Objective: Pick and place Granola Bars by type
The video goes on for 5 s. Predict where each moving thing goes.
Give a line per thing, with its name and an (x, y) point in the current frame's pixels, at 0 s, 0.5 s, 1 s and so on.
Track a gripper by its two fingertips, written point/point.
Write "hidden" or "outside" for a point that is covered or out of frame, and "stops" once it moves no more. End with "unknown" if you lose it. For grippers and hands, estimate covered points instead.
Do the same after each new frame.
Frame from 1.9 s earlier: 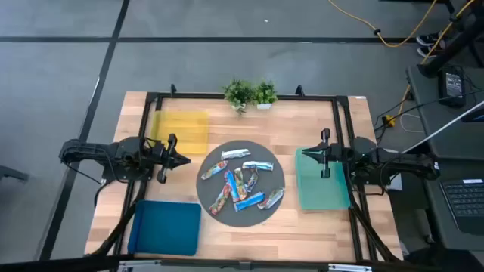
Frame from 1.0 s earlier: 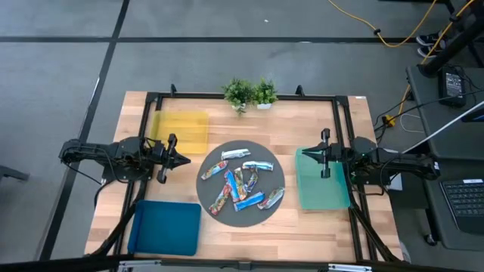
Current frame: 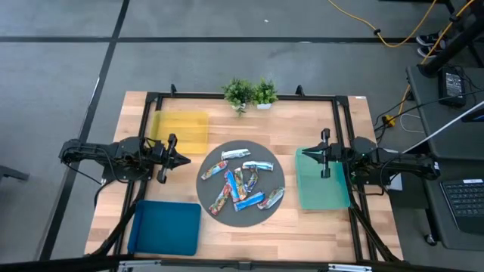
robot's right gripper: (302, 152)/(302, 151) (302, 152)/(302, 151) (302, 152)/(302, 151) (302, 152)/(302, 151) (302, 152)/(302, 151) (302, 152)/(302, 151) (302, 152)/(302, 150) (303, 151)/(303, 149) (295, 158)/(294, 148) (282, 186)/(280, 174) (272, 197)/(270, 185)

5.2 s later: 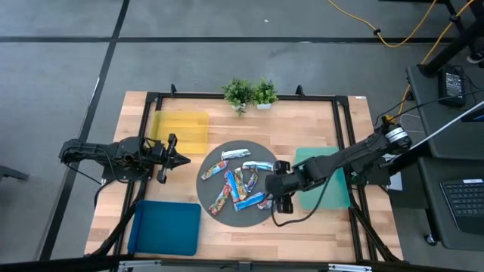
robot's right gripper: (272, 199)/(272, 186) (275, 211)/(274, 193) (275, 206)/(273, 190) (272, 200)/(270, 184) (272, 199)/(271, 188) (272, 197)/(271, 190) (271, 196)/(271, 189) (273, 190)/(274, 183) (273, 188)/(274, 176) (270, 190)/(272, 177) (271, 185)/(271, 180)

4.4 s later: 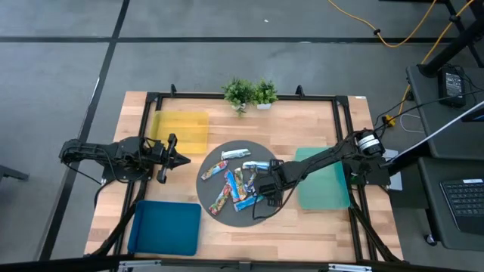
blue-wrapped granola bar: hidden hidden hidden hidden hidden (307, 162) (321, 173) (323, 175) (323, 175) (322, 178) (320, 181)
robot's right gripper: (270, 192)/(271, 177) (270, 186)/(271, 179) (272, 185)/(273, 182) (269, 180)/(270, 178) (285, 166)/(286, 164) (311, 166)/(313, 164) (325, 176)/(326, 174) (327, 179)/(329, 178) (327, 179)/(328, 178) (325, 180)/(325, 179) (324, 183)/(325, 182)

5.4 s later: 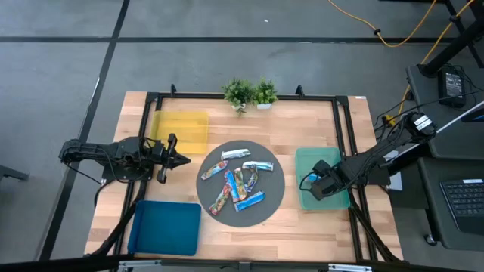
robot's right gripper: (322, 186)/(325, 184) (320, 185)/(324, 181) (310, 183)/(316, 177) (301, 182)/(305, 176) (275, 175)/(277, 166) (256, 171)/(256, 162) (256, 175)/(255, 164) (258, 175)/(258, 161) (261, 171)/(262, 158) (266, 172)/(267, 159) (263, 169)/(264, 162)

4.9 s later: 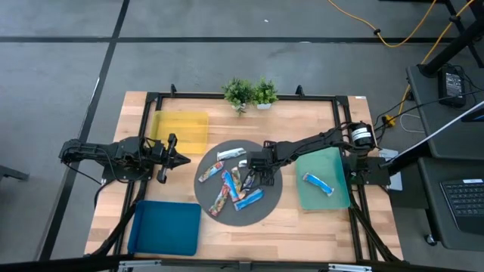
white and light blue granola bar: (253, 163) (255, 158) (257, 152) (252, 165) (234, 171) (232, 172) (230, 173) (228, 175) stops
robot's left gripper: (190, 161)/(190, 162) (190, 161)/(190, 162) (190, 161)/(190, 162) (190, 161)/(190, 162) (190, 161)/(190, 161) (190, 158)/(190, 158) (189, 167)/(188, 171) (204, 171)/(201, 180) (221, 173)/(217, 188) (225, 177)/(221, 190) (224, 179)/(222, 187)
robot's right gripper: (263, 170)/(264, 161) (264, 165)/(264, 164) (268, 156)/(268, 155) (262, 166)/(262, 165) (243, 171)/(243, 169) (241, 171)/(241, 169) (239, 170)/(239, 168) (237, 170)/(237, 168) (233, 170)/(234, 169) (233, 166)/(233, 165) (230, 165)/(230, 164)

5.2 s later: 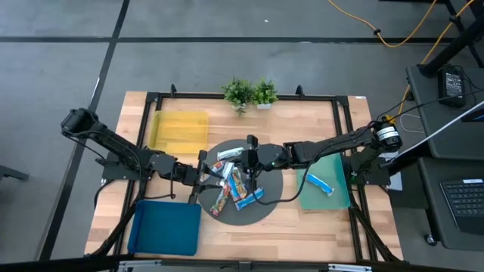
white and light blue granola bar: (226, 174) (226, 174) (227, 173) (229, 170) (227, 167) (215, 173) (199, 190) (187, 210) (183, 217) stops
robot's left gripper: (224, 179)/(223, 186) (224, 181)/(223, 182) (223, 180)/(223, 180) (223, 176)/(223, 176) (222, 168)/(222, 168) (212, 173)/(212, 173) (190, 202)/(190, 203) (177, 214)/(177, 214) (177, 223)/(176, 223) (178, 219)/(178, 220) (179, 223)/(177, 227)
robot's right gripper: (230, 165)/(230, 164) (229, 166)/(230, 163) (231, 166)/(231, 164) (234, 171)/(235, 162) (240, 175)/(241, 161) (246, 168)/(249, 155) stops

